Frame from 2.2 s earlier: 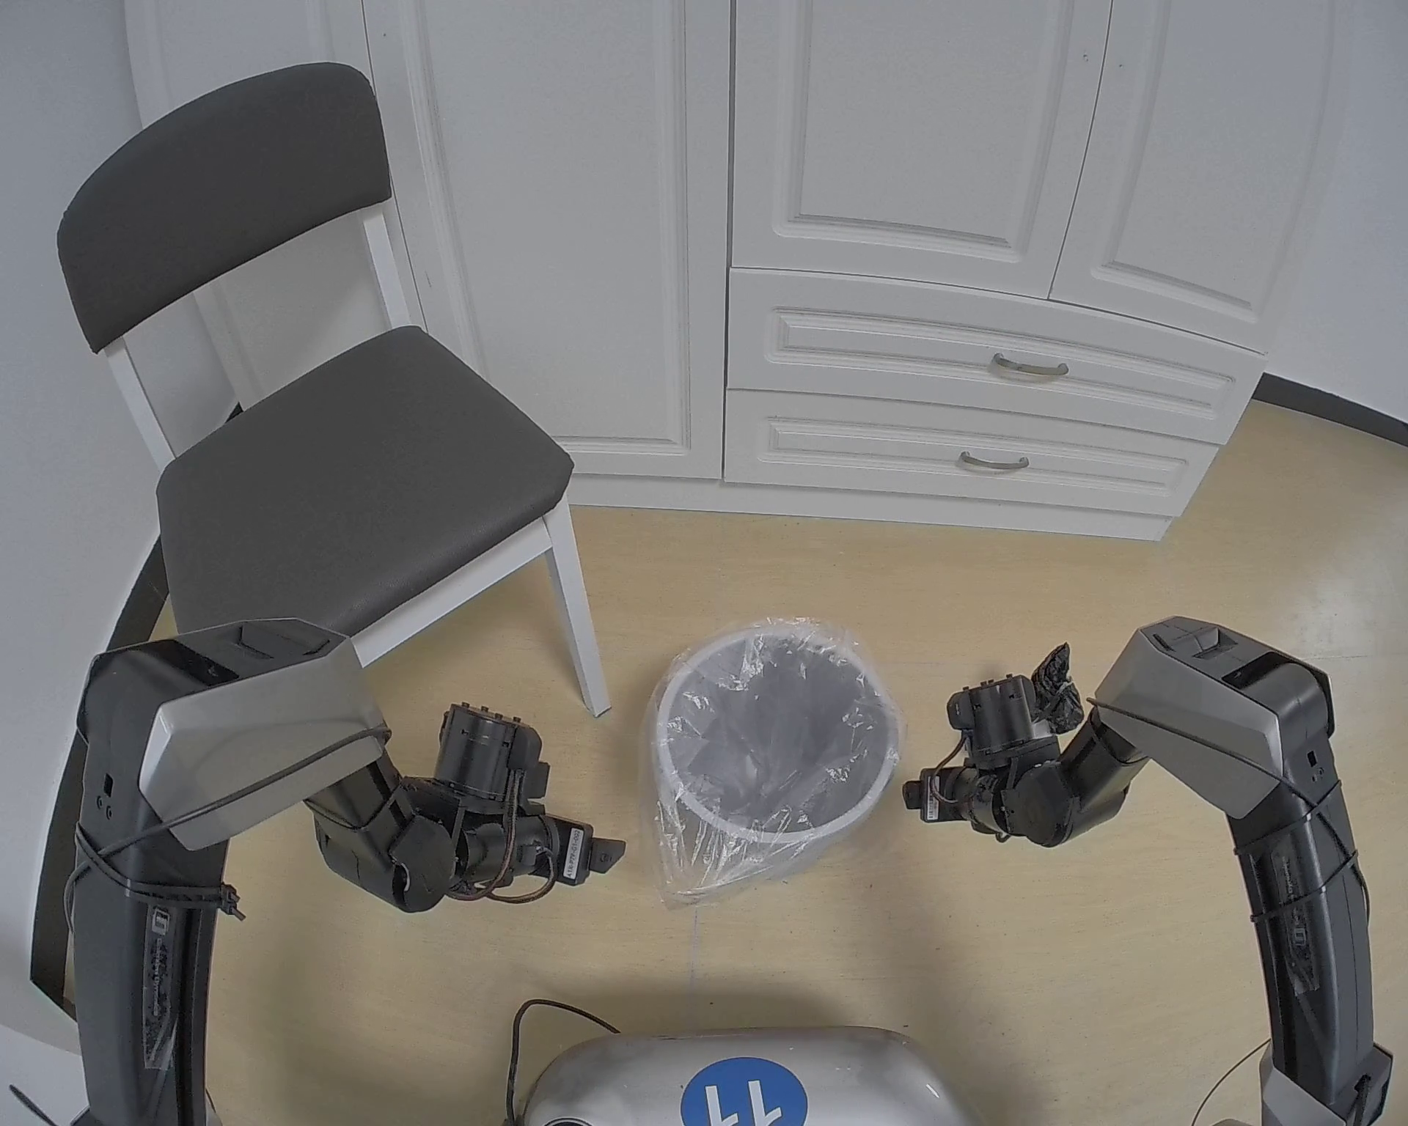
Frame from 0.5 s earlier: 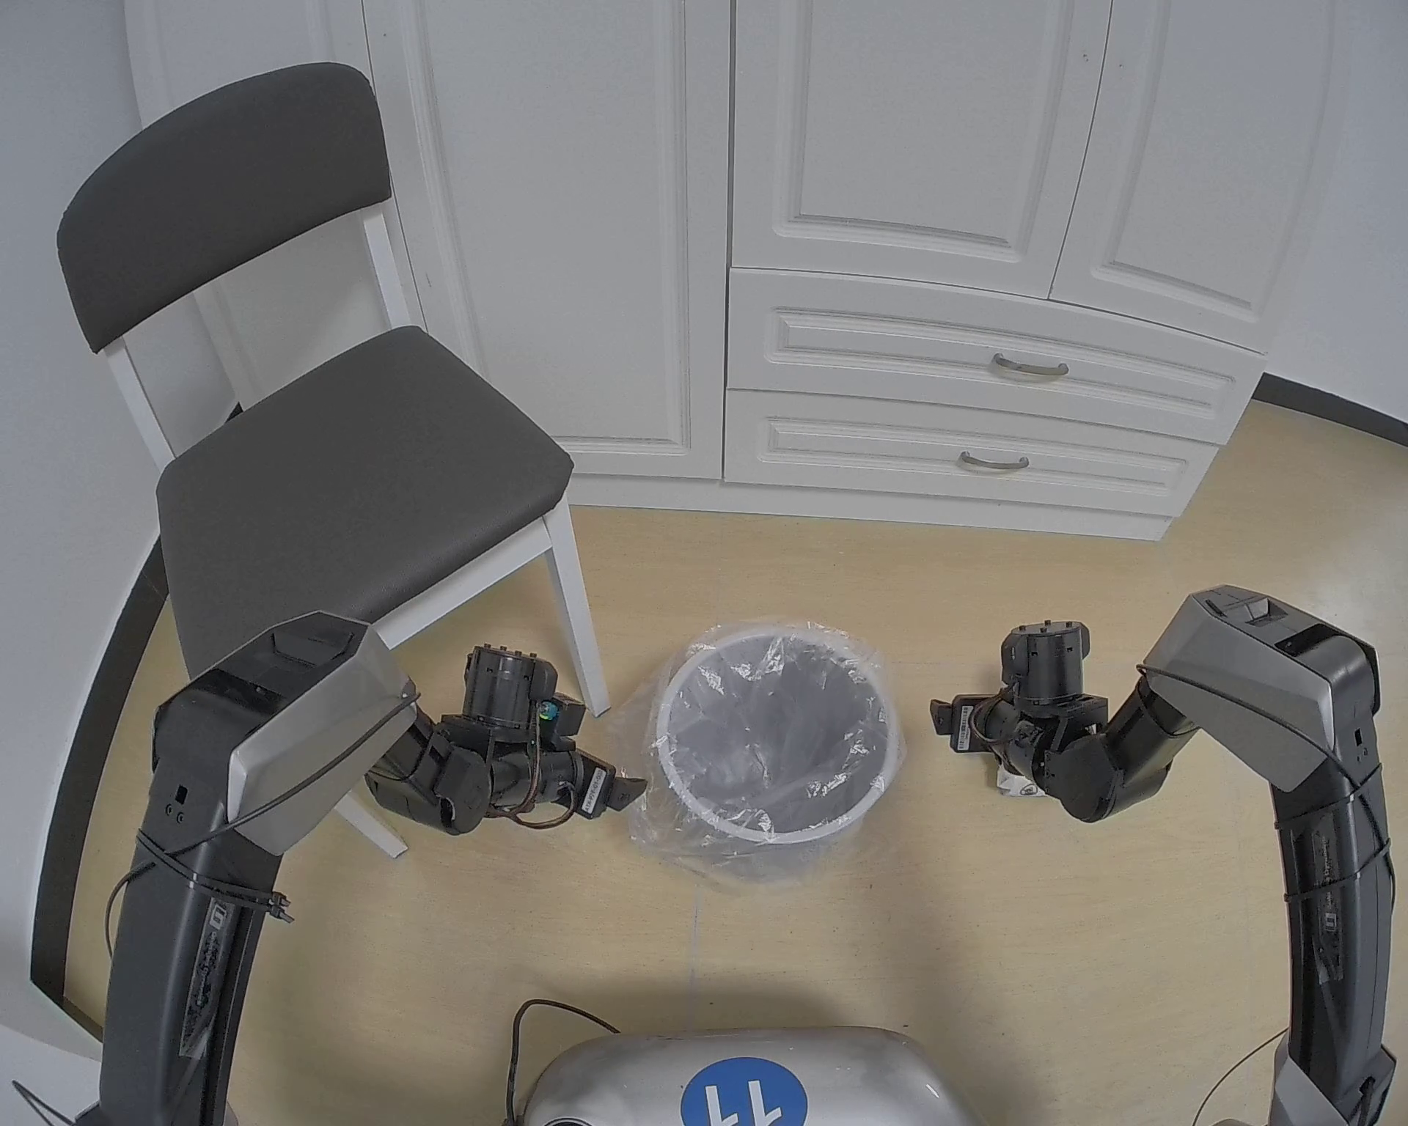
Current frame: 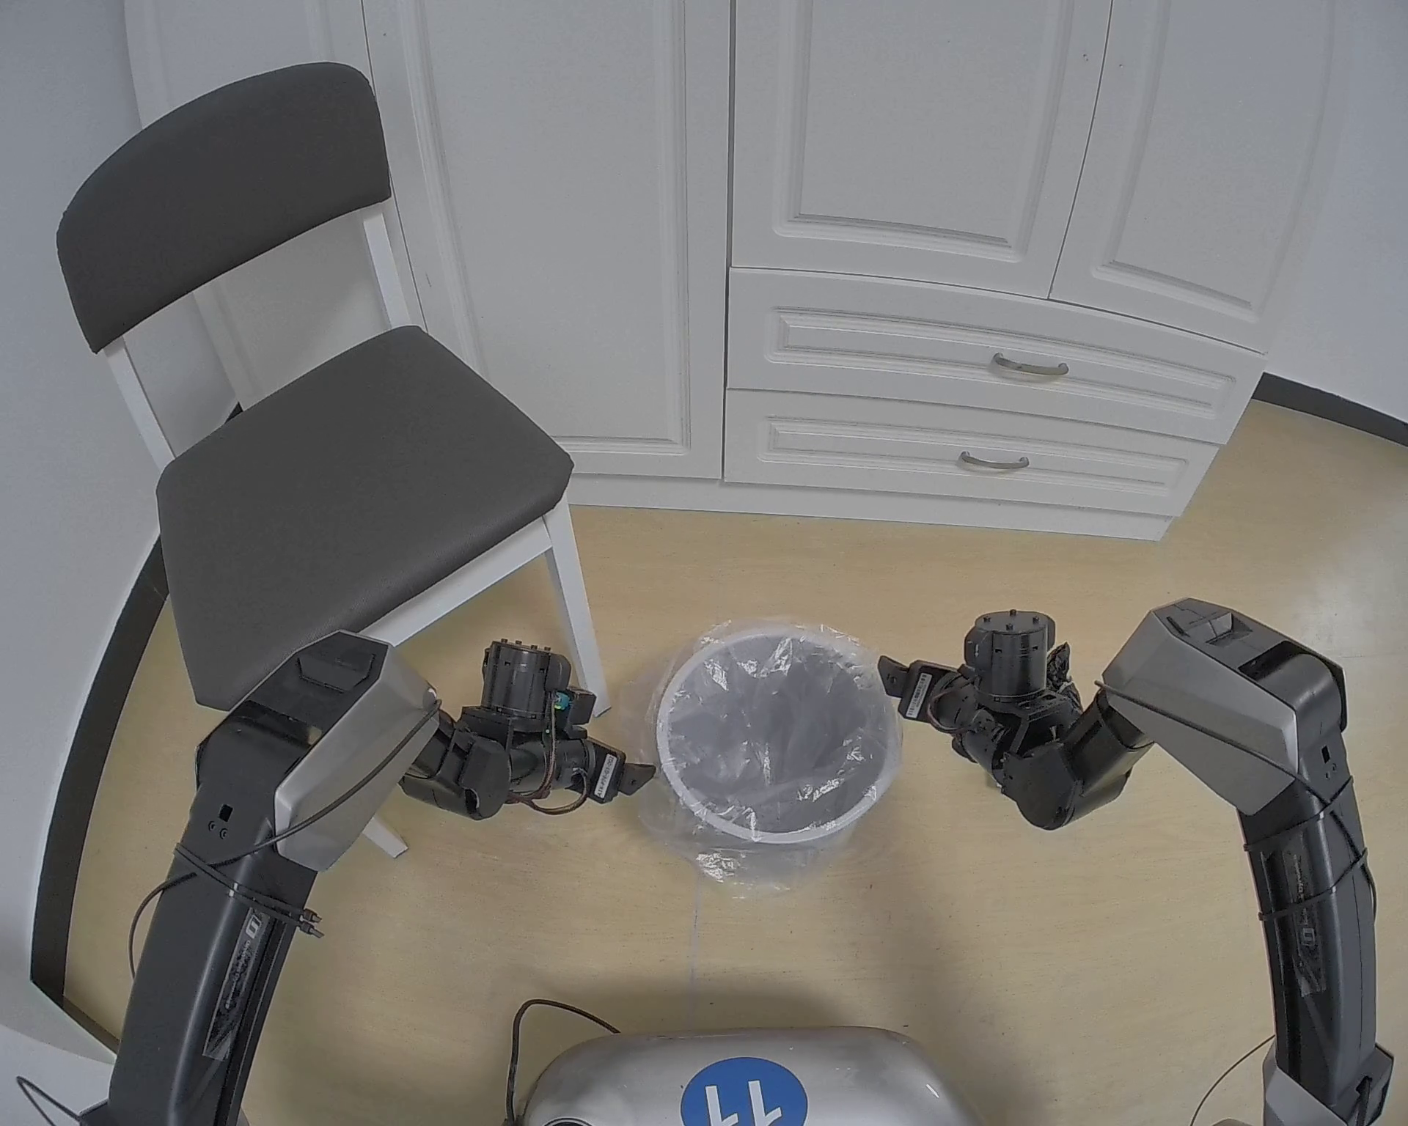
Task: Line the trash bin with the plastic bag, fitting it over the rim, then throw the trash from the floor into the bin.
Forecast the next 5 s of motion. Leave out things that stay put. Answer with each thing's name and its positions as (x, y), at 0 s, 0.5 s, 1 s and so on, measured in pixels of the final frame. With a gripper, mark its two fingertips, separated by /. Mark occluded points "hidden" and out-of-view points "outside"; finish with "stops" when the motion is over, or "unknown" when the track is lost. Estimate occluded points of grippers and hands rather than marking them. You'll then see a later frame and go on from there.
robot's left gripper: (574, 733)/(649, 767) (573, 747)/(648, 778) (575, 743)/(650, 773) (575, 735)/(650, 762) (558, 758)/(635, 786) (508, 764)/(595, 797) (477, 781)/(572, 822) (434, 798)/(540, 852) (364, 801)/(474, 864) (324, 707)/(443, 757) (258, 649)/(386, 695)
robot's right gripper: (887, 661)/(966, 679) (879, 667)/(956, 684) (892, 708)/(968, 723) (896, 732)/(972, 749) (903, 745)/(978, 762) (927, 768)/(1006, 770) (988, 763)/(1071, 736) (1100, 692)/(1191, 631) (1202, 601)/(1299, 541) (1215, 522)/(1309, 494) (1171, 561)/(1261, 548)

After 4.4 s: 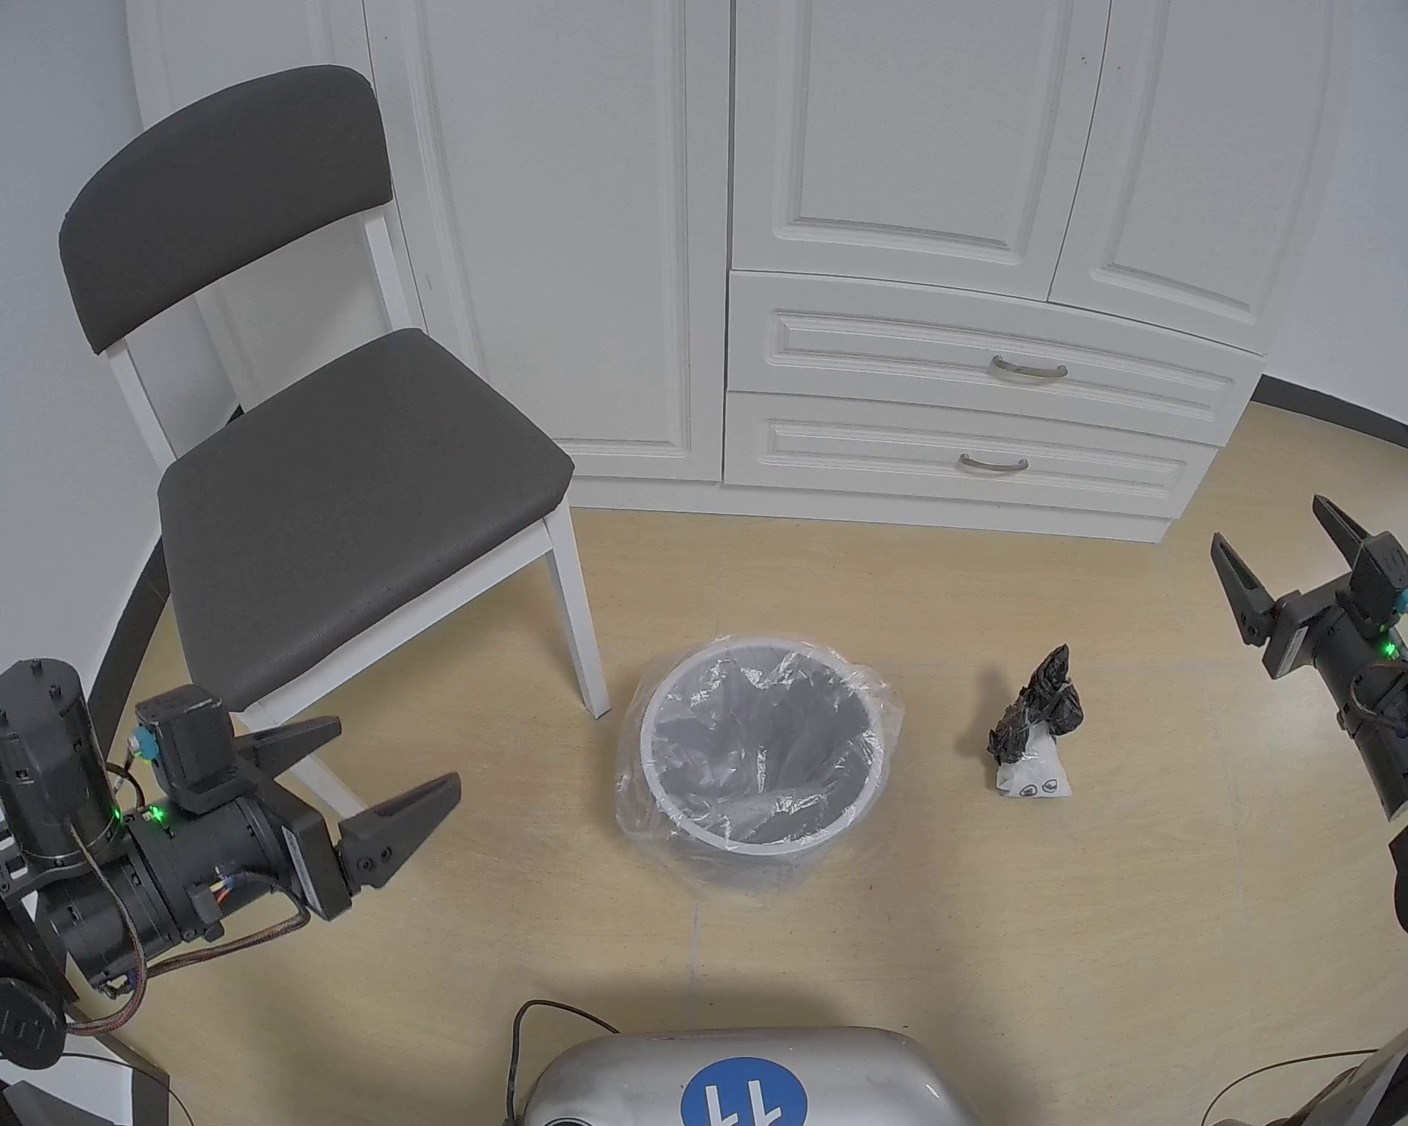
robot's left gripper: (337, 726)/(452, 781) (274, 661)/(402, 707) (172, 555)/(296, 582) (110, 580)/(224, 617) (65, 546)/(168, 573) (121, 579)/(236, 620) (157, 601)/(280, 651) (155, 578)/(278, 625) (151, 578)/(277, 639) (146, 570)/(272, 628) (146, 573)/(271, 629)
robot's right gripper: (1220, 539)/(1315, 502) (1174, 537)/(1265, 525) (1205, 535)/(1288, 531) (1249, 510)/(1327, 513) (1172, 514)/(1252, 536) (1084, 507)/(1157, 527) (1051, 633)/(1117, 645) (1021, 694)/(1080, 707) (1012, 711)/(1069, 722) (1010, 716)/(1067, 726) (1040, 715)/(1043, 716)

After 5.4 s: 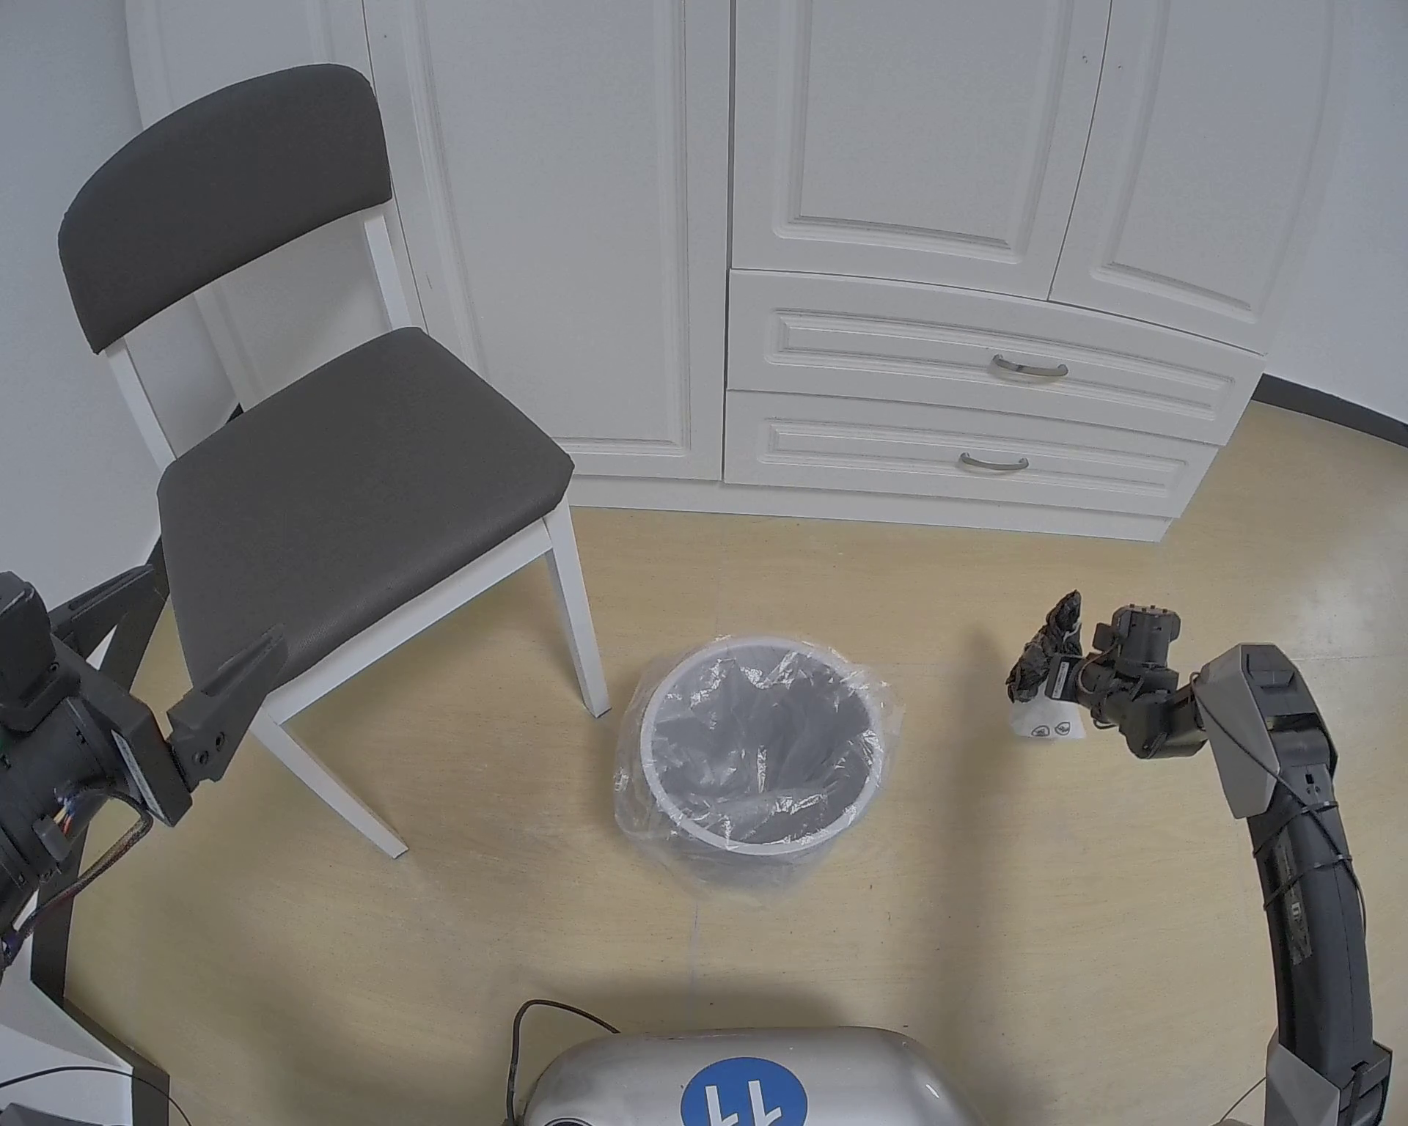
crumpled black and white wrapper: (1049, 673) (1103, 624) (1145, 570) (1117, 566) (1025, 589) (879, 608) (771, 673) (751, 724) (756, 744) (750, 764) (748, 785)
robot's left gripper: (150, 576)/(276, 633) (152, 580)/(278, 635) (142, 570)/(266, 623) (127, 544)/(250, 590) (115, 530)/(236, 573) (99, 507)/(217, 544) (67, 475)/(178, 508) (51, 462)/(159, 492) (52, 463)/(160, 493) stops
robot's right gripper: (1056, 666)/(1060, 666) (1112, 618)/(1116, 618) (1148, 555)/(1152, 555) (1154, 556)/(1159, 555) (1050, 595)/(1056, 590) (886, 611)/(892, 607) (774, 711)/(780, 707) (763, 727)/(768, 725) (778, 790)/(783, 788) (764, 757)/(769, 755) (759, 798)/(764, 796)

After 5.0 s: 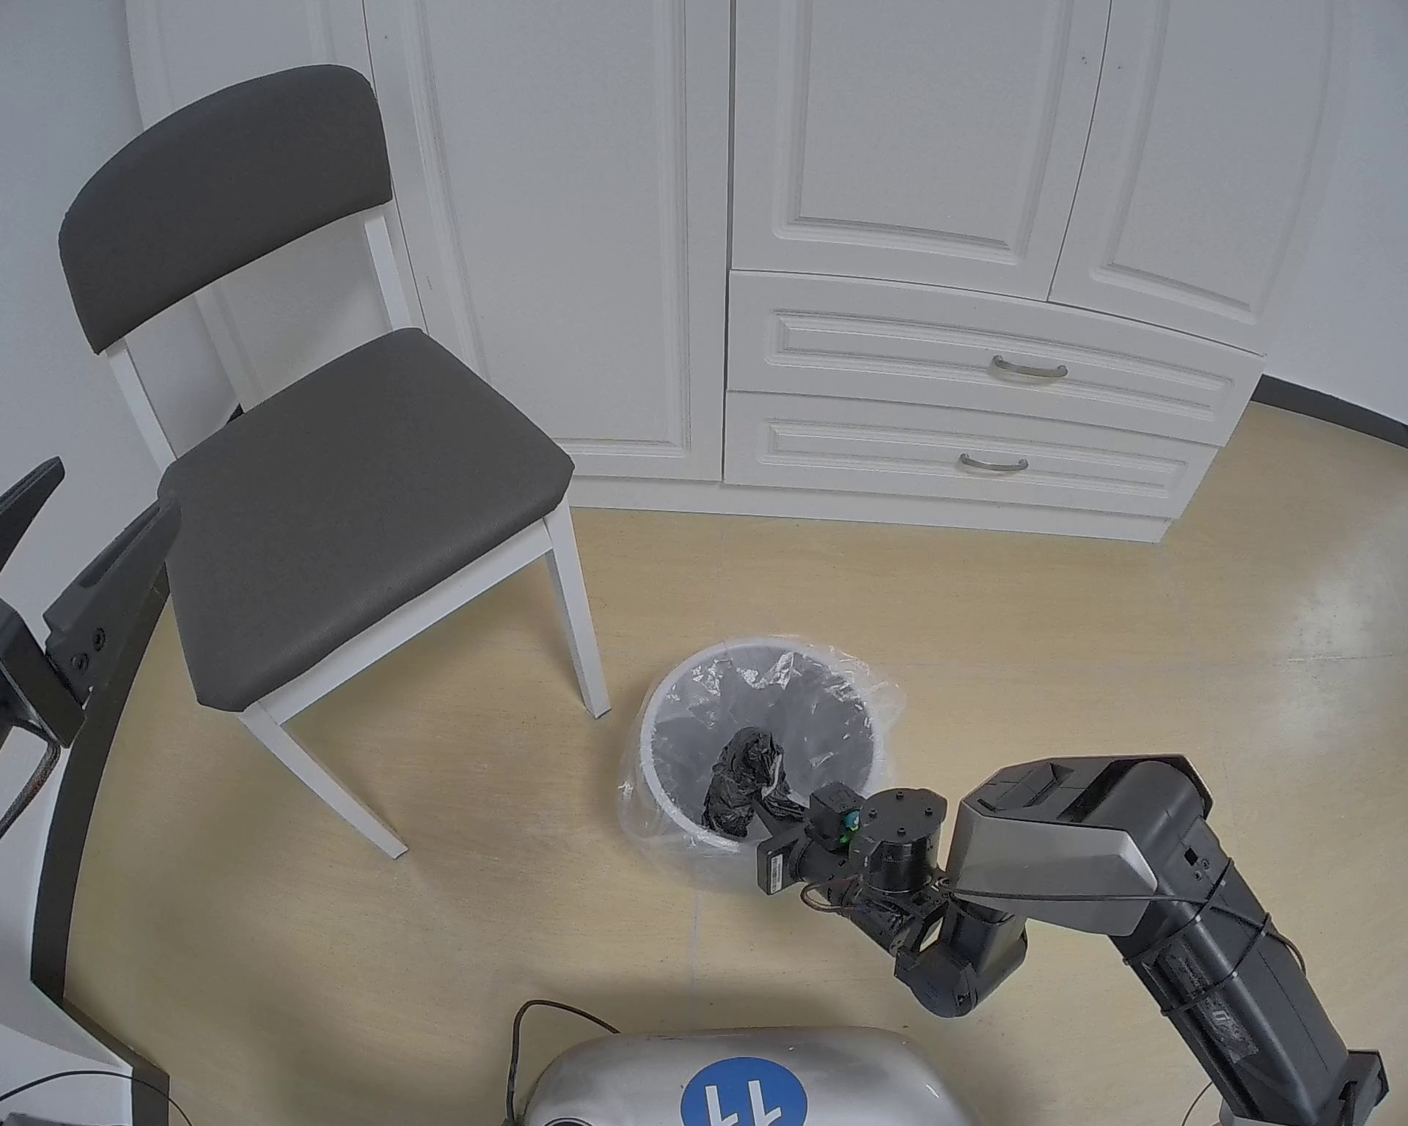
crumpled black and white wrapper: (748, 785) (739, 713) (755, 781) (759, 732) (757, 732) (756, 732) (755, 723) (756, 698) (748, 705) (734, 733) (719, 761)
robot's right gripper: (759, 798)/(764, 796) (749, 724)/(754, 723) (765, 791)/(770, 789) (772, 746)/(776, 744) (769, 742)/(774, 741) (769, 743)/(774, 742) (770, 745)/(774, 744) (770, 708)/(775, 706) (753, 703)/(758, 702) (754, 740)/(759, 739) (711, 742)/(799, 726)

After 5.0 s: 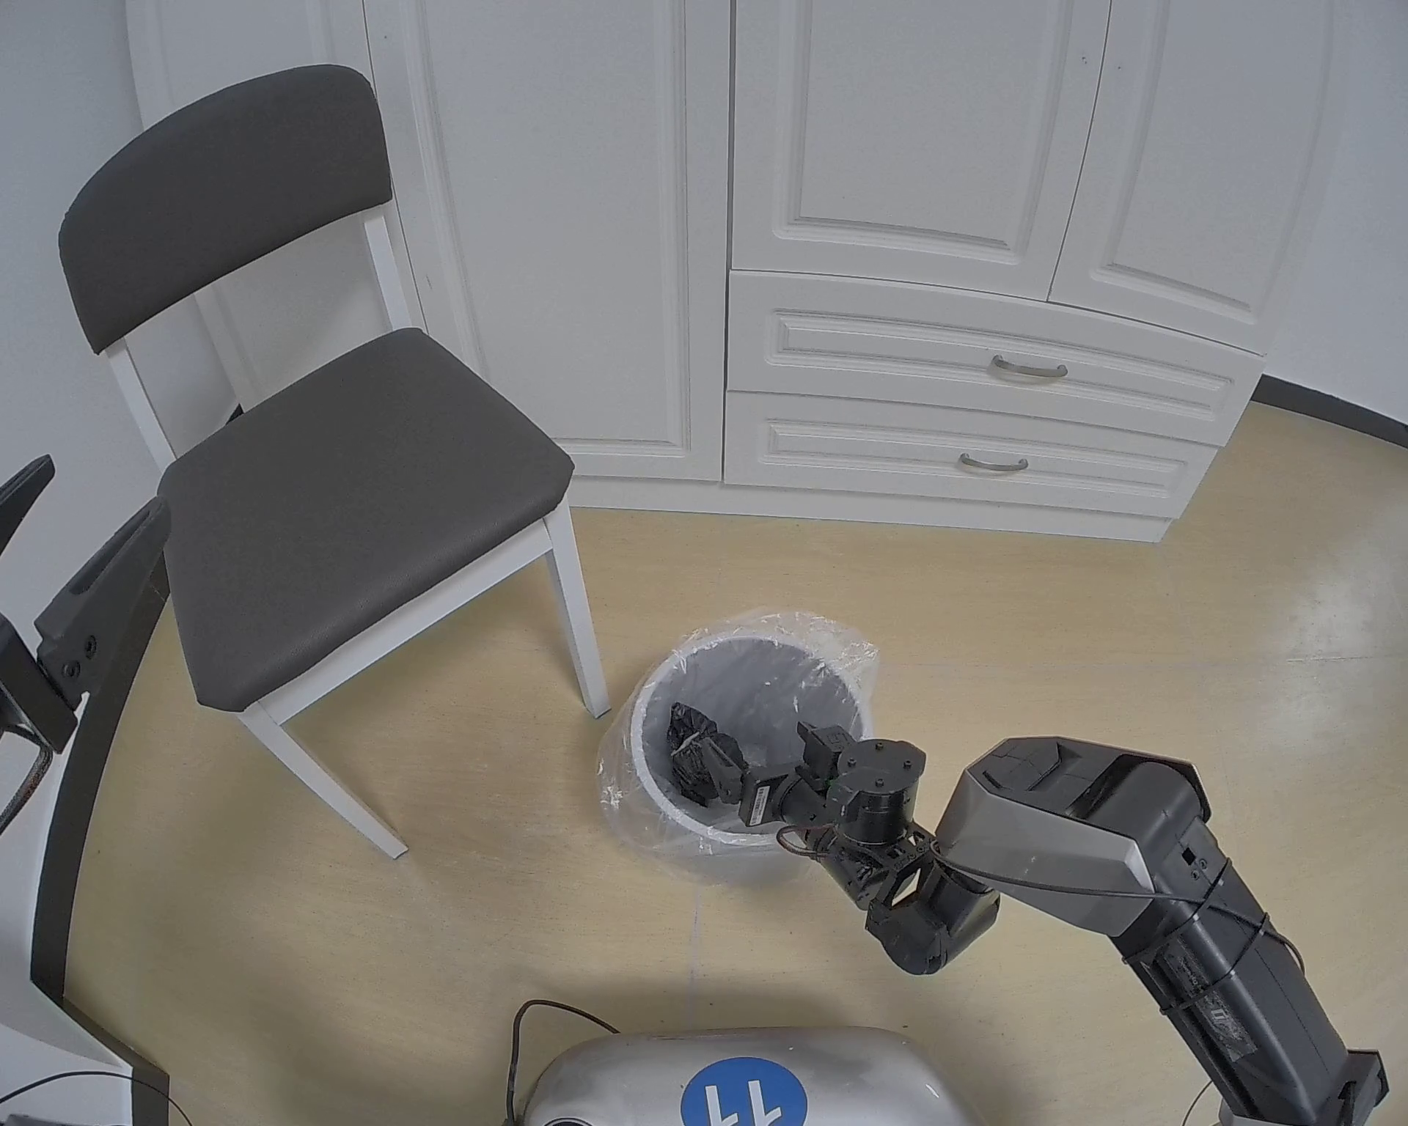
robot's left gripper: (48, 466)/(157, 504) (52, 472)/(162, 512) (86, 507)/(205, 556) (50, 523)/(167, 557) outside/(48, 519) outside outside outside outside (26, 924)/(116, 956) (74, 946)/(174, 1005)
robot's right gripper: (711, 742)/(799, 726) (763, 760)/(855, 718) (977, 723)/(1070, 680) (1118, 645)/(1212, 640) (1285, 566)/(1369, 577) outside outside outside outside outside outside

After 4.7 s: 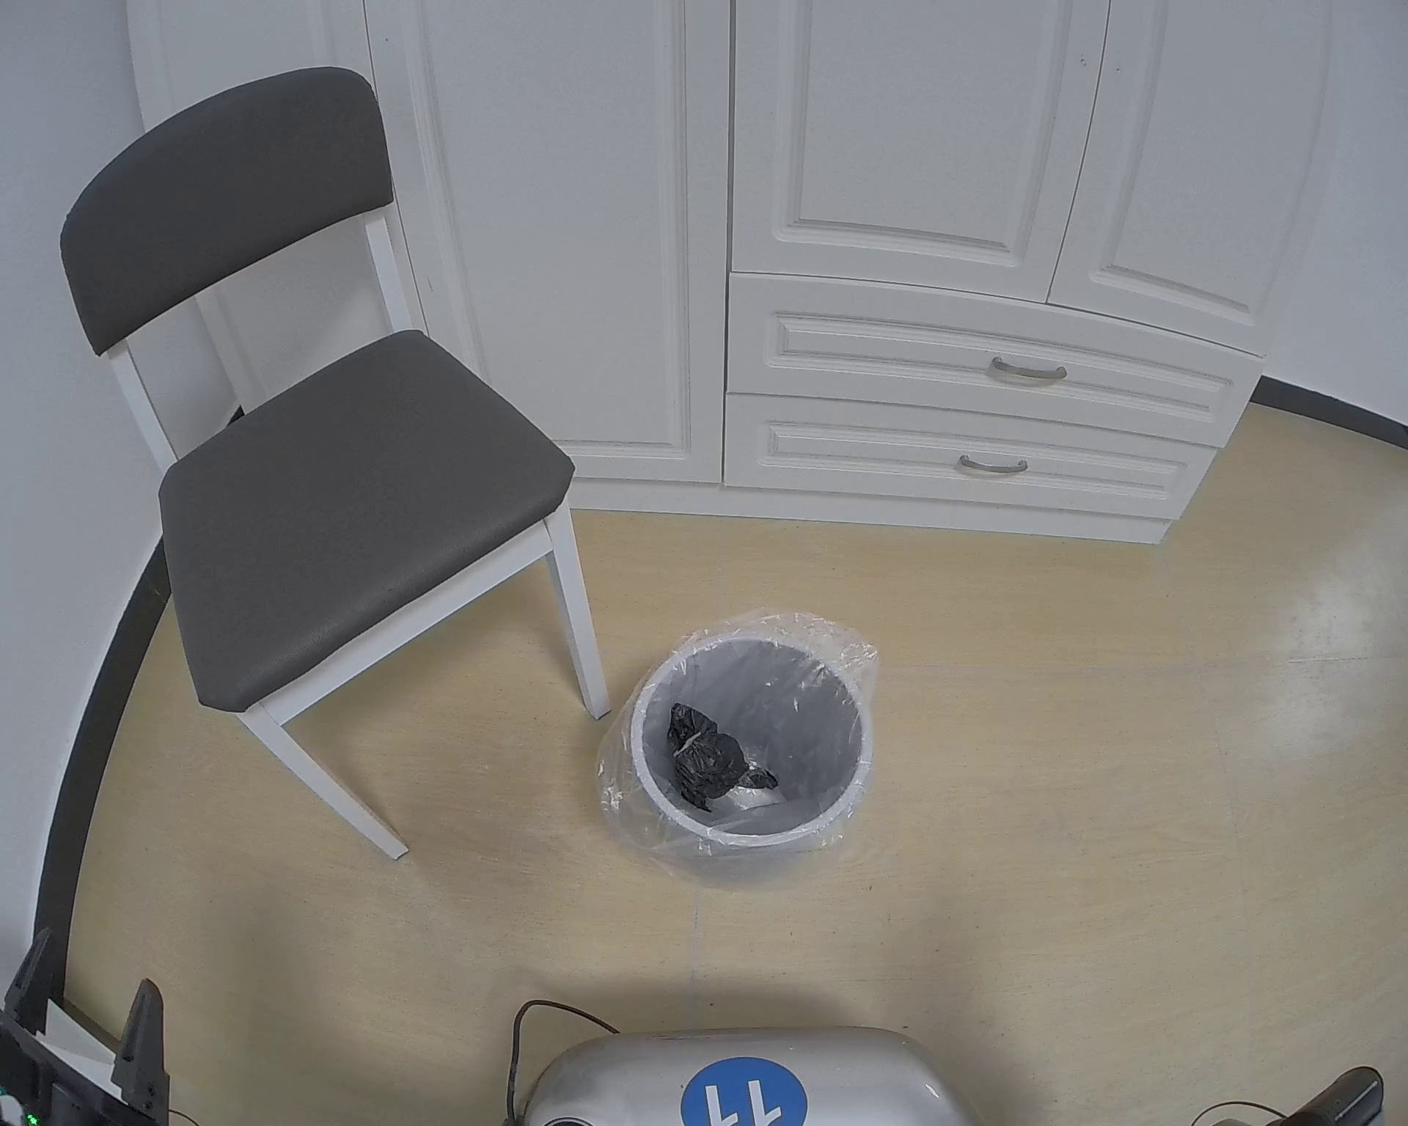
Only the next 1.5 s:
robot's left gripper: (53, 936)/(149, 983) (76, 947)/(176, 1007) (88, 951)/(193, 1023) (64, 943)/(167, 998)
robot's right gripper: outside (1371, 898)/outside (1321, 948)/(1396, 890) (1327, 941)/(1400, 898)

